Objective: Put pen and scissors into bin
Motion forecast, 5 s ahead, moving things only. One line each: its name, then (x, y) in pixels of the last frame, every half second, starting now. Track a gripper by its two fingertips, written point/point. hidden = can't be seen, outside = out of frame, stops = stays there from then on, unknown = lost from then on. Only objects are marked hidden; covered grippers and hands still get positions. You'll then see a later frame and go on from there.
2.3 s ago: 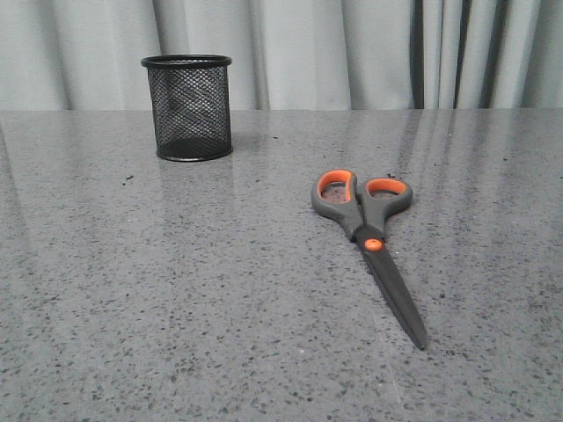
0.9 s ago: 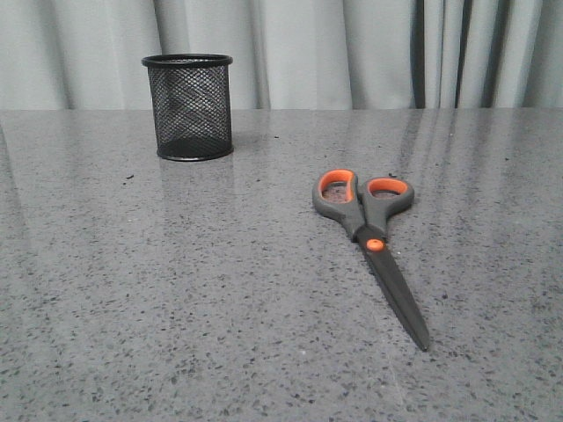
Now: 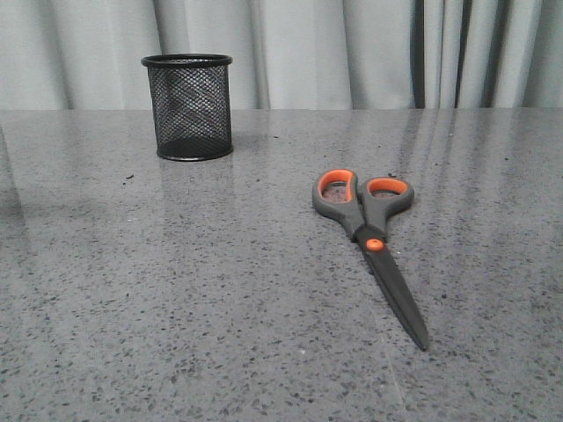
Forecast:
pink pen: hidden hidden hidden hidden hidden (176, 13) (190, 55) (188, 81) (187, 91) stops
gray and orange scissors: (372, 238) (372, 238) (372, 238) (372, 238) (372, 238) (372, 238) (372, 238) (372, 238) (376, 236) (384, 232) (375, 217)
robot's left gripper: outside outside/(13, 196) outside/(28, 209) (8, 214)/(20, 211) outside (233, 34)/(240, 31) (222, 31)/(257, 17) outside outside stops
robot's right gripper: outside outside outside outside outside outside outside outside (331, 240)/(407, 241) (325, 247)/(392, 243) (354, 225)/(381, 222)

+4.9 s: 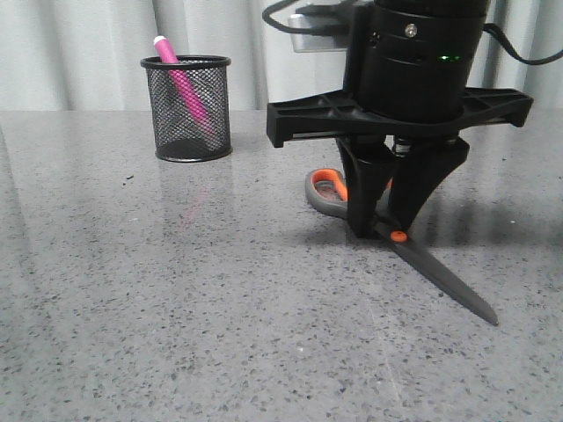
gray and orange scissors: (390, 229) (316, 168) (243, 107) (170, 46) (175, 53) (181, 60) stops
robot's right gripper: (361, 248)/(388, 244) outside outside (170, 38)/(189, 40) (173, 54)/(204, 57) outside outside outside stops

